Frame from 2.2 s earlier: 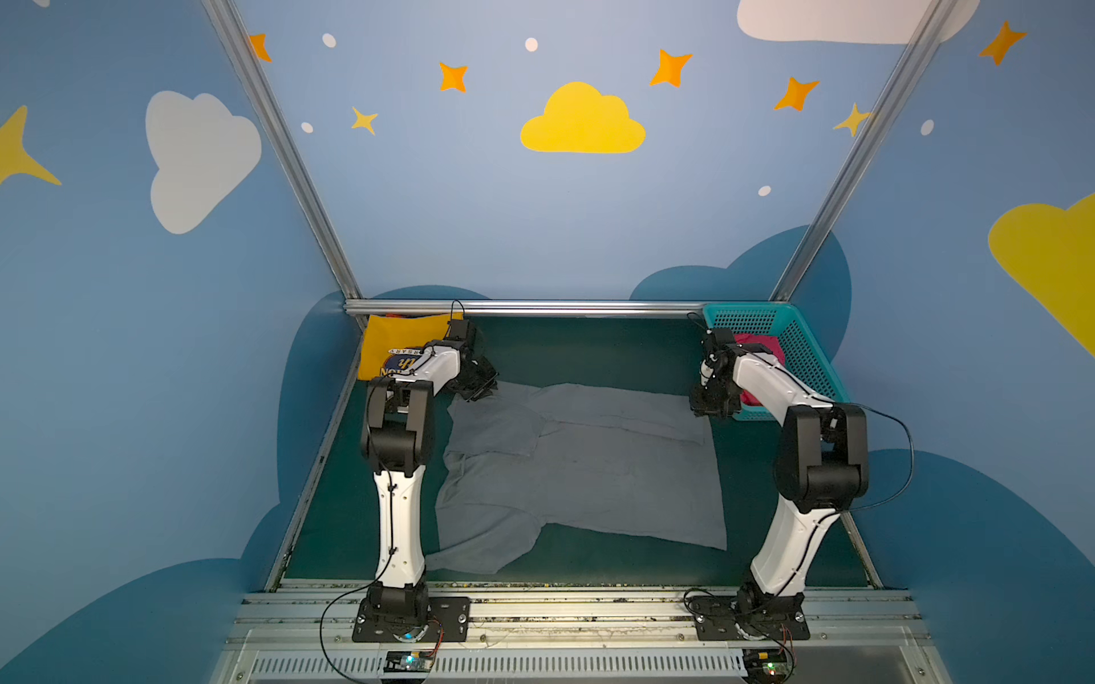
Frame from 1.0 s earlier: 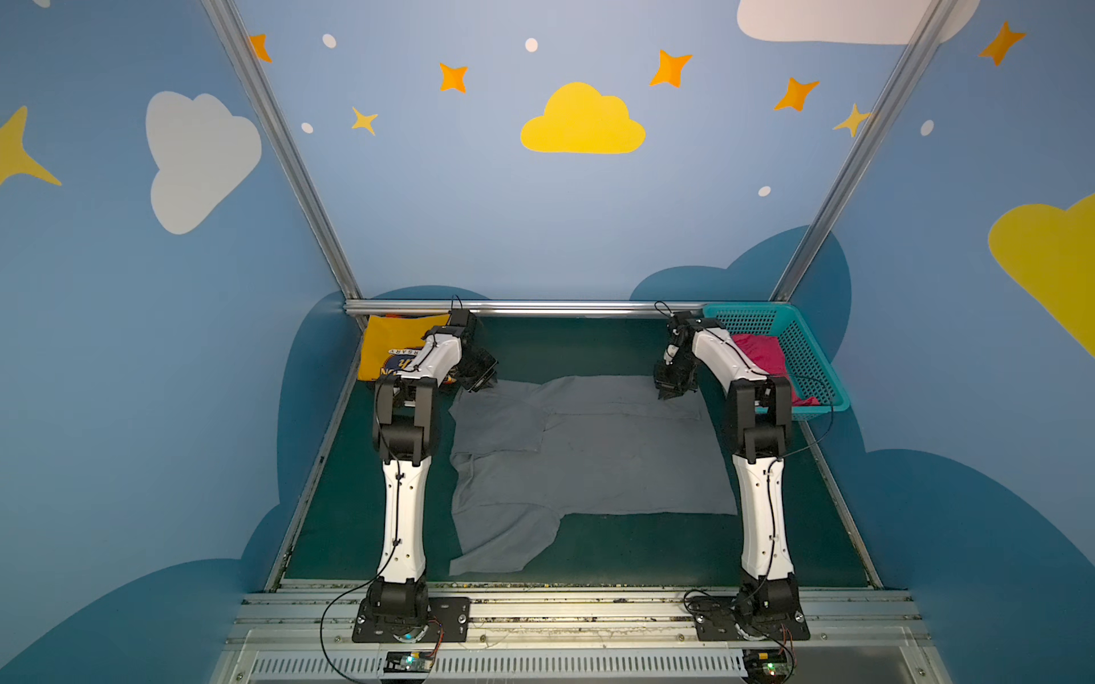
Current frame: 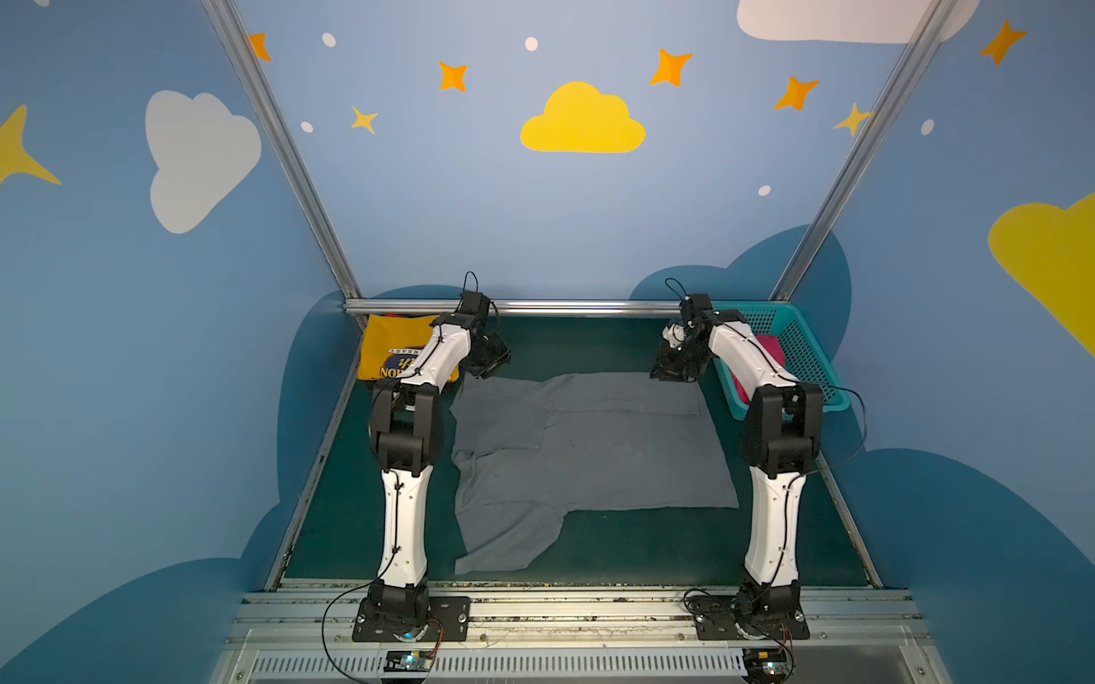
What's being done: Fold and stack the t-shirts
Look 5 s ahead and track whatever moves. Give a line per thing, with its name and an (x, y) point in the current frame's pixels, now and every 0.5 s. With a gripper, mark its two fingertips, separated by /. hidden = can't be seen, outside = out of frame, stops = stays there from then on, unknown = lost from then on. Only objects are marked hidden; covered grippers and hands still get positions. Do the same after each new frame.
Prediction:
robot's left gripper: (496, 370)/(508, 362) (451, 436)/(474, 423) (444, 545)/(467, 530) (447, 577)/(467, 564) (454, 573)/(465, 564) (463, 562)/(463, 561) (472, 519)/(472, 518) (475, 492)/(475, 492) (471, 486)/(471, 485) stops
robot's right gripper: (651, 375)/(659, 378) (659, 398)/(668, 400) (655, 402)/(664, 404) (653, 402)/(663, 404) (653, 403)/(663, 405) (654, 405)/(664, 407) (686, 441)/(699, 445) (727, 480)/(736, 484) (728, 495)/(741, 502) (727, 506)/(738, 512) (730, 508)/(730, 508)

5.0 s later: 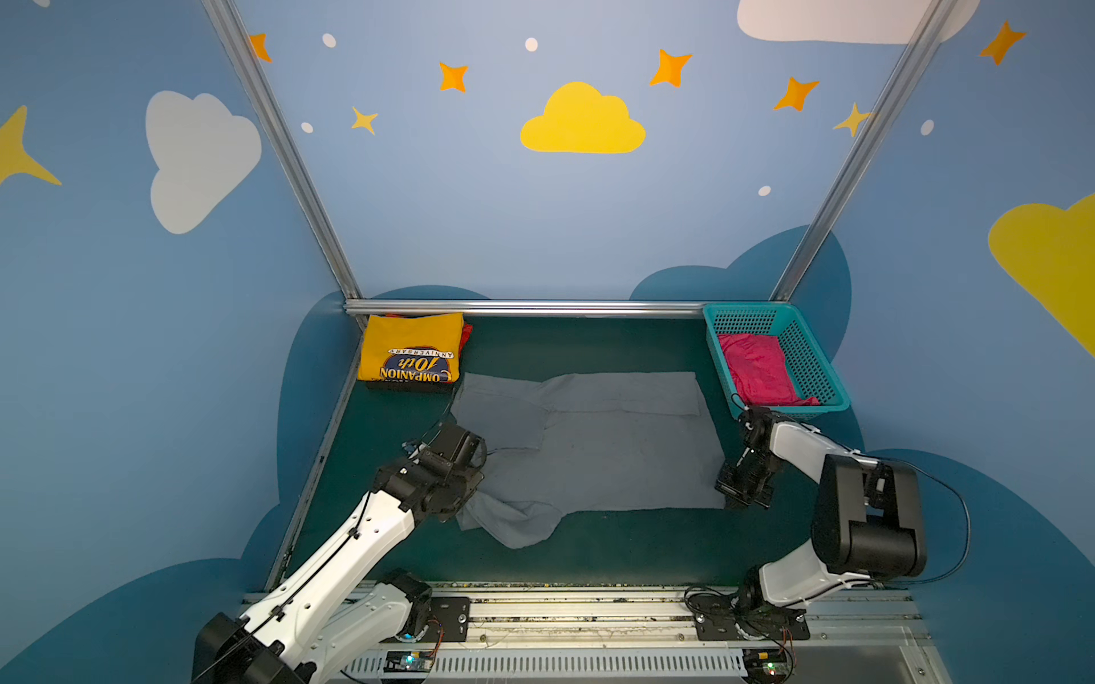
gray t-shirt: (587, 446) (584, 432) (583, 424) stops
robot's left gripper: (467, 486)/(468, 486) (464, 447)/(464, 447) (454, 414)/(454, 414) (459, 401)/(459, 401) (463, 404)/(463, 403) (463, 400)/(471, 394) (473, 399)/(489, 389) (504, 448)/(526, 440) (509, 450)/(518, 447) (514, 444)/(514, 444) (518, 428)/(518, 428)
robot's right gripper: (730, 508)/(730, 508) (733, 470)/(734, 470) (726, 440)/(726, 440) (714, 421)/(715, 421) (710, 409)/(710, 409) (698, 403)/(706, 406) (676, 396)/(684, 398) (660, 415)/(665, 417) stops

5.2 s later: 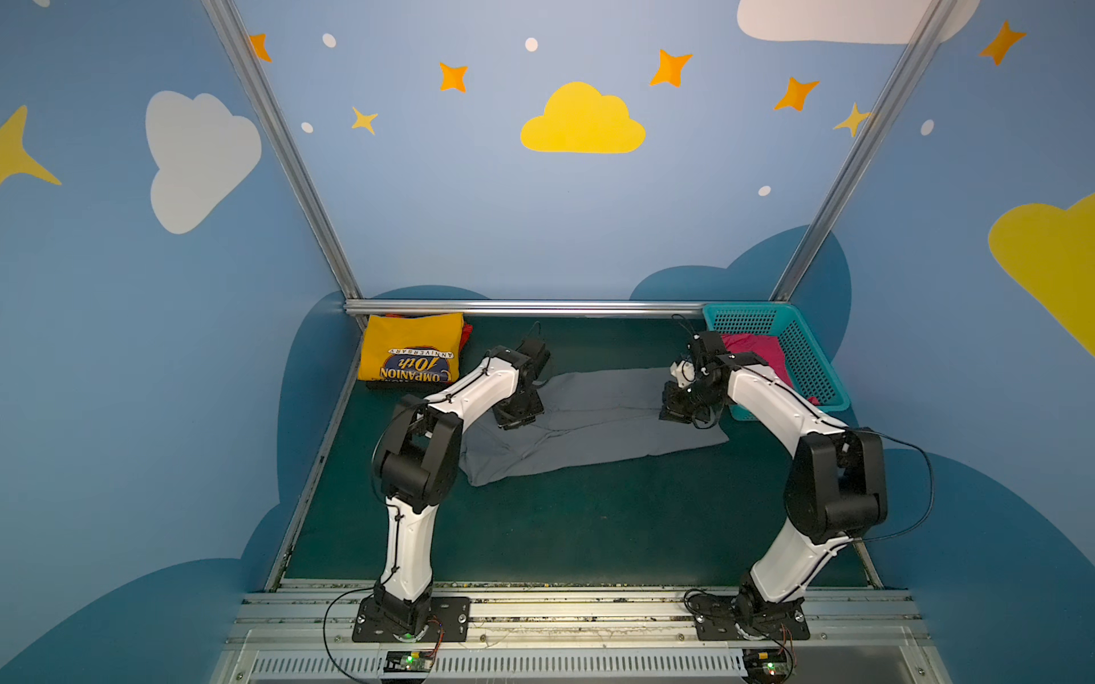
robot's left gripper: (518, 426)/(524, 424) (519, 455)/(533, 451) (522, 456)/(531, 453) (524, 456)/(529, 455) (525, 456)/(526, 456) (532, 430)/(532, 430) (536, 409)/(536, 409) (541, 408)/(541, 408) (534, 388)/(556, 387) (516, 387)/(520, 386) (498, 435)/(503, 434)
robot's right gripper: (660, 416)/(662, 416) (660, 417)/(661, 417) (660, 420)/(661, 421) (660, 420)/(661, 421) (660, 421)/(661, 422) (660, 422)/(661, 422) (661, 422)/(661, 422) (660, 422)/(661, 423) (656, 407)/(663, 410) (652, 389)/(653, 389) (655, 405)/(660, 406)

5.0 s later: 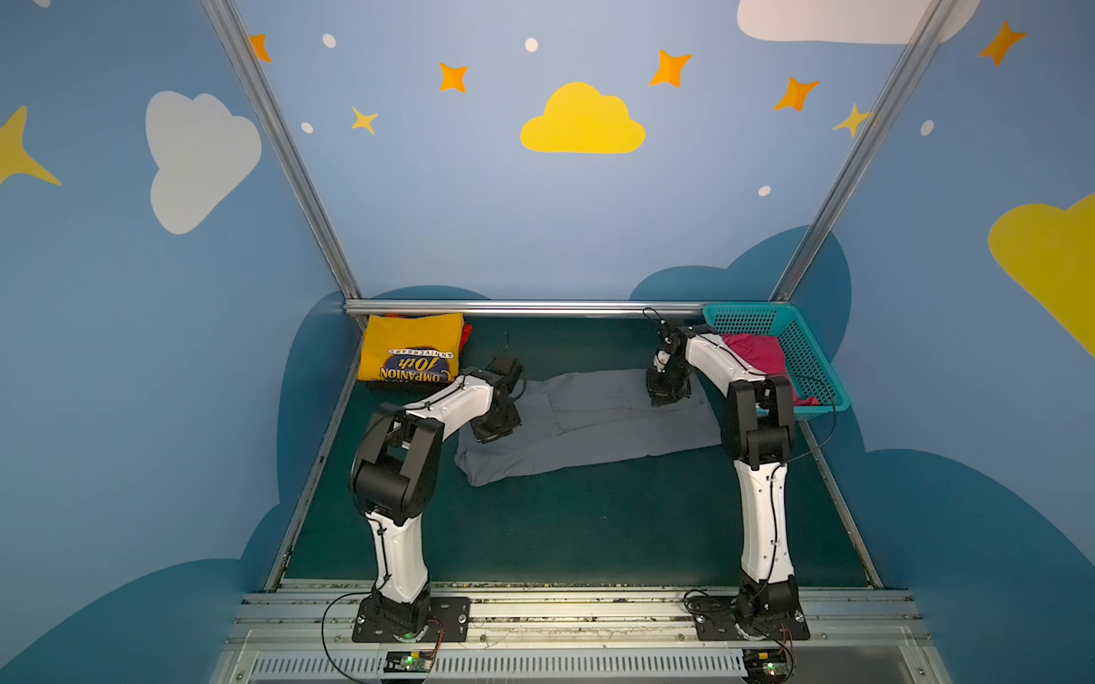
gray t-shirt: (583, 421) (595, 433) (604, 457) (591, 463) stops
robot's left gripper: (498, 435)/(503, 434) (504, 424)/(509, 423) (526, 391)/(528, 390) (566, 366)/(568, 364) (578, 360)/(579, 359) (566, 354)/(568, 352) (561, 354)/(567, 347) (558, 336)/(577, 327) (521, 446)/(553, 439) (500, 541)/(534, 534) (511, 557)/(541, 552)
robot's right gripper: (655, 405)/(660, 406) (669, 441)/(674, 442) (638, 498)/(642, 499) (588, 530)/(595, 531) (579, 523)/(586, 524) (584, 511)/(592, 513) (580, 500)/(590, 501) (589, 472)/(603, 472) (637, 519)/(661, 522) (651, 560)/(673, 564) (637, 565)/(659, 568)

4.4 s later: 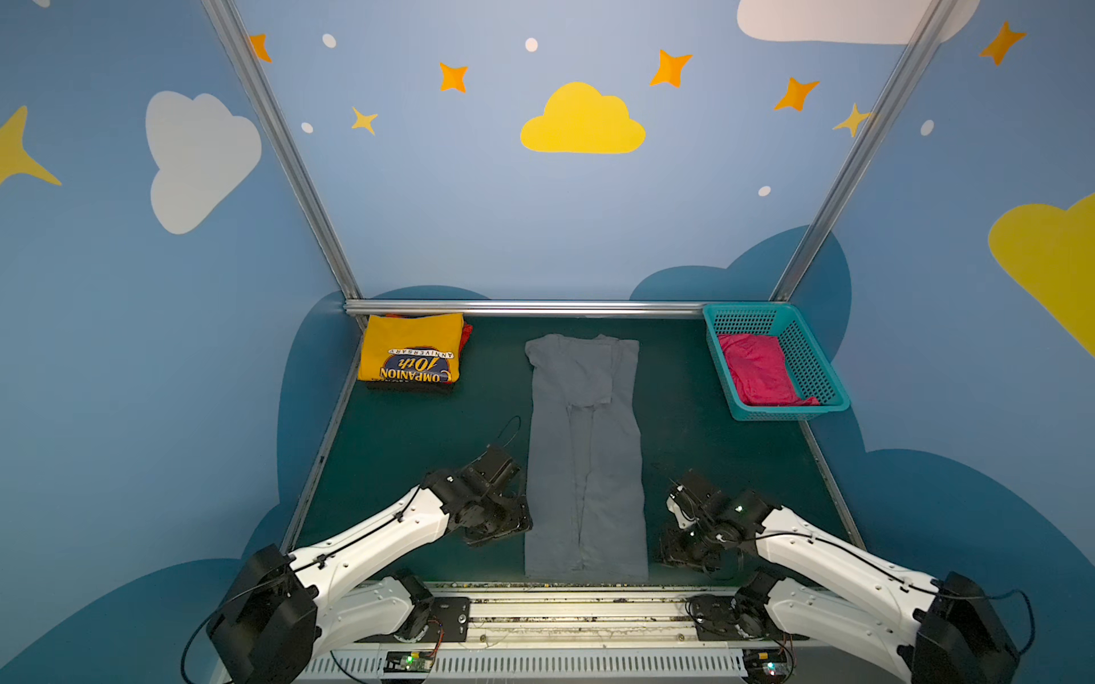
gray t-shirt: (585, 458) (585, 458) (585, 458) (585, 457) (585, 451) (584, 428) (582, 412) stops
robot's left gripper: (498, 535)/(533, 528) (509, 554)/(540, 548) (522, 561)/(542, 559) (537, 565)/(539, 565) (545, 544)/(546, 544) (538, 490)/(538, 490) (541, 427)/(541, 427) (544, 403)/(544, 402) (546, 398)/(546, 398) (544, 396)/(550, 393) (543, 397)/(554, 389)
robot's right gripper: (654, 559)/(676, 563) (639, 564)/(661, 567) (636, 568)/(651, 570) (638, 570)/(645, 571) (638, 561)/(639, 561) (641, 506)/(642, 506) (631, 439)/(631, 440) (632, 414)/(632, 414) (626, 416)/(627, 416) (628, 415)/(628, 415) (616, 408)/(625, 413)

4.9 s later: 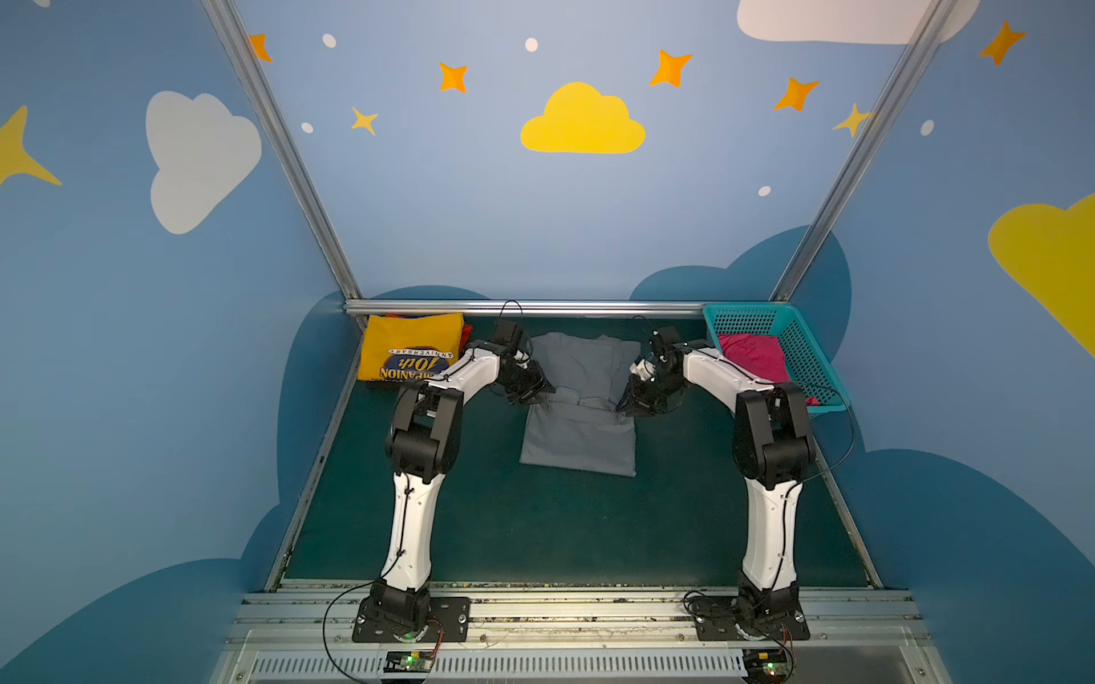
gray t-shirt: (582, 405) (582, 405) (582, 405) (582, 405) (582, 405) (582, 405) (582, 405) (577, 421) (587, 460) (589, 446) (590, 422)
robot's left gripper: (543, 397)/(554, 390) (540, 389)/(549, 380) (522, 390)/(535, 376) (502, 429)/(530, 417) (508, 457)/(534, 447) (521, 458)/(539, 451) (529, 460)/(533, 458) (528, 484)/(528, 484) (526, 522)/(526, 522) (534, 477)/(534, 477) (534, 424)/(534, 424)
robot's right gripper: (618, 409)/(626, 413) (619, 402)/(626, 408) (629, 392)/(637, 400) (638, 433)/(655, 443) (628, 460)/(647, 469) (623, 463)/(638, 470) (628, 468)/(632, 470) (632, 485)/(632, 485) (647, 530)/(647, 531) (648, 493)/(649, 493) (651, 448)/(652, 448)

